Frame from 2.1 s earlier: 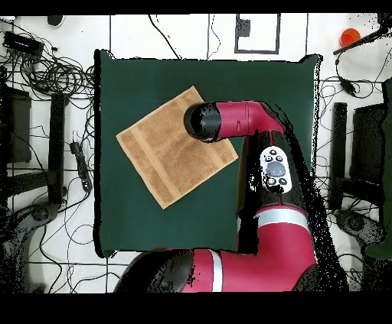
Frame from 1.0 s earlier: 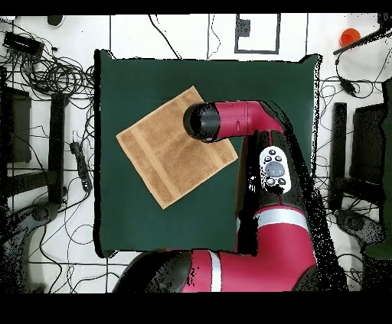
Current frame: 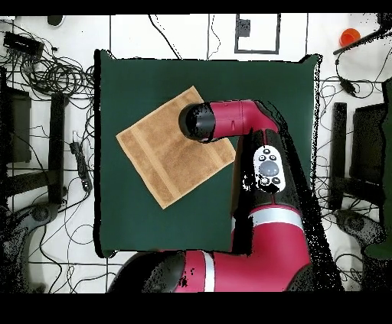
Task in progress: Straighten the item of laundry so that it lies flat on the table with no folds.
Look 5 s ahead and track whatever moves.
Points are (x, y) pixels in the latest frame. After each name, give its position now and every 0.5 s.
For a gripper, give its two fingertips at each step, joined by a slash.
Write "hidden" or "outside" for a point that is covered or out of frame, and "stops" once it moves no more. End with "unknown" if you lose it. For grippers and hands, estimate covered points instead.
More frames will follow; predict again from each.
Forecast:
gripper: (208, 119)/(220, 116) (208, 119)/(220, 116) (209, 117)/(221, 115) (211, 117)/(223, 114) (215, 121)/(227, 117) (219, 123)/(231, 119) (221, 125)/(233, 122) (221, 125)/(233, 121) (216, 123)/(227, 119) (211, 123)/(223, 119) (211, 124)/(222, 120)

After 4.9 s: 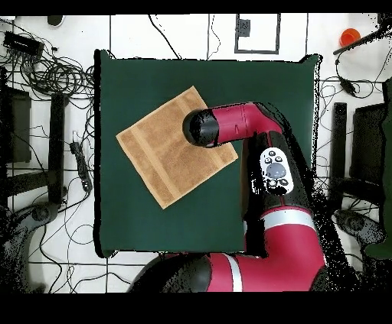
gripper: (211, 124)/(222, 120) (211, 124)/(222, 120) (211, 126)/(222, 122) (208, 132)/(219, 128) (207, 133)/(218, 130) (208, 133)/(218, 128) (208, 133)/(219, 128) (209, 132)/(220, 127) (212, 131)/(222, 126) stops

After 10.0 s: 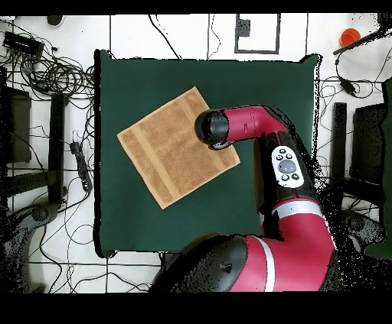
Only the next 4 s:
gripper: (213, 132)/(224, 129) (213, 132)/(224, 129) (210, 134)/(221, 131) (209, 133)/(220, 130) (206, 132)/(217, 129) (203, 131)/(215, 128) (201, 132)/(213, 128) (201, 130)/(213, 126) (202, 128)/(215, 125)

